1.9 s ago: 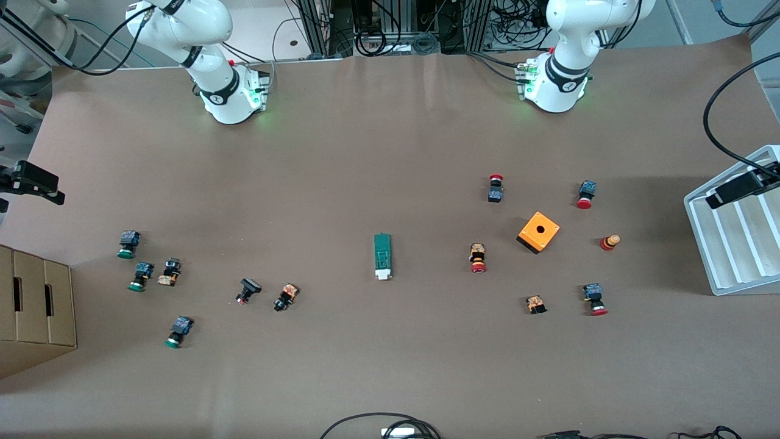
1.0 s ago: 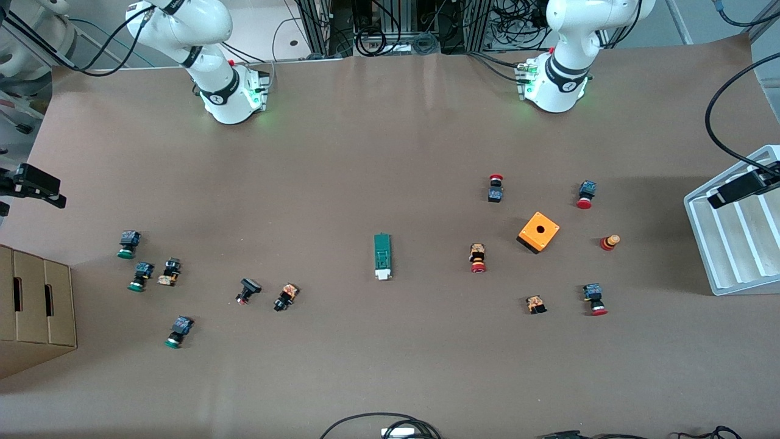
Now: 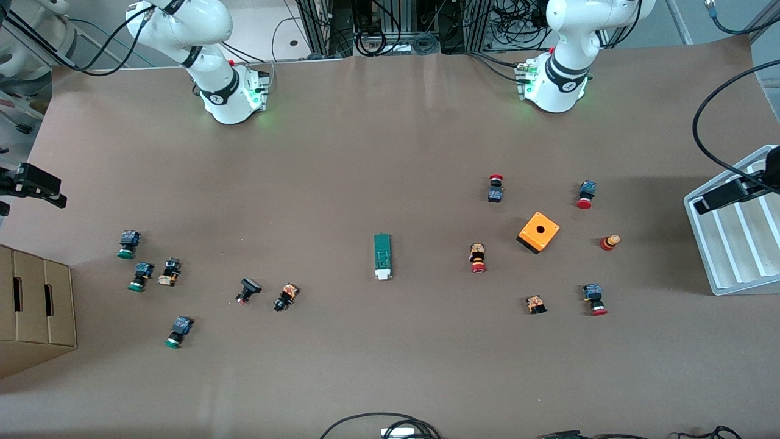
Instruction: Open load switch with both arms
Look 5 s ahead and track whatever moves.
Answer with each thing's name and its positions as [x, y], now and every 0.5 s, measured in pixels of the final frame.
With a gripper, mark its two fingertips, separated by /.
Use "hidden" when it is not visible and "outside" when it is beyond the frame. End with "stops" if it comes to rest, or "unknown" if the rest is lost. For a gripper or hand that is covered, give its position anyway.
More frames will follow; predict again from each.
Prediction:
robot's left gripper: [699, 209]/[741, 196] [693, 218]/[734, 204] [690, 220]/[731, 206] [691, 220]/[733, 206] [677, 220]/[724, 208] [653, 219]/[701, 211] [606, 220]/[656, 212] [593, 227]/[641, 218] [505, 219]/[551, 209] [469, 225]/[512, 211] [425, 221]/[465, 207]

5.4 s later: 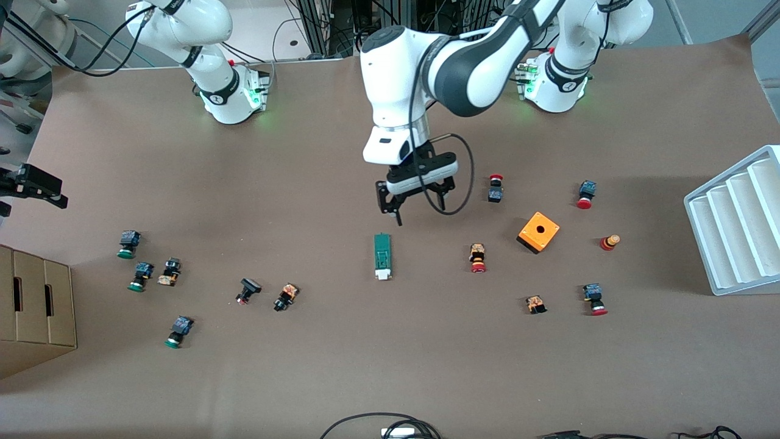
robot's left gripper: [401, 224]/[440, 210] [379, 225]/[416, 211] [366, 230]/[402, 219] [360, 238]/[394, 231] [356, 241]/[389, 236] [362, 244]/[393, 239] stops
robot's right gripper: [15, 211]/[67, 204] [19, 213]/[70, 206] [19, 213]/[70, 206] [21, 214]/[72, 206] [21, 216]/[73, 207] [18, 220]/[69, 204] [74, 238]/[121, 224] [140, 238]/[183, 239] [206, 228]/[242, 245] [268, 228]/[297, 253] [313, 231]/[334, 261]

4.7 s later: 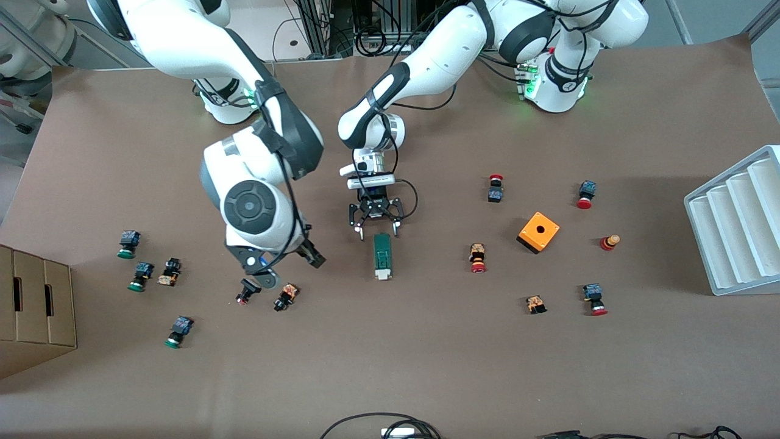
robot's right gripper: [288, 228]/[314, 255] [329, 234]/[347, 265] [363, 244]/[373, 277] [374, 245]/[382, 278] [384, 252]/[387, 285] [383, 257]/[384, 289] [386, 257]/[387, 289] [383, 260]/[384, 289] [378, 268]/[379, 290] stops

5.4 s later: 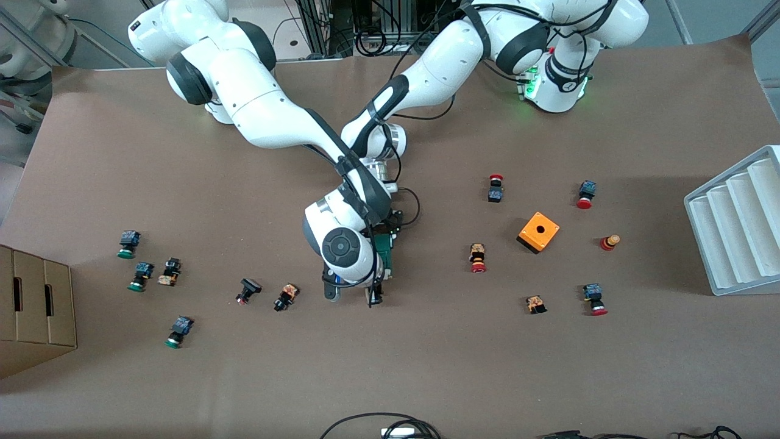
robot's right gripper: [378, 270]/[379, 292] [381, 267]/[381, 289] [385, 261]/[385, 282] [382, 264]/[382, 285] [384, 266]/[384, 284] [385, 267]/[385, 281] stops

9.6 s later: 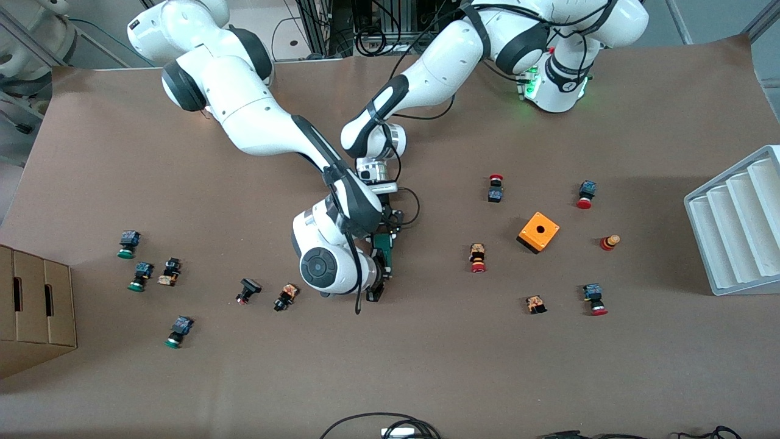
robot's right gripper: [385, 274]/[385, 277] [385, 273]/[385, 276] [385, 271]/[385, 274] [385, 264]/[385, 268] [386, 254]/[386, 258] [388, 248]/[387, 258] [387, 243]/[387, 256] [386, 248]/[385, 258] [382, 258]/[381, 265] stops

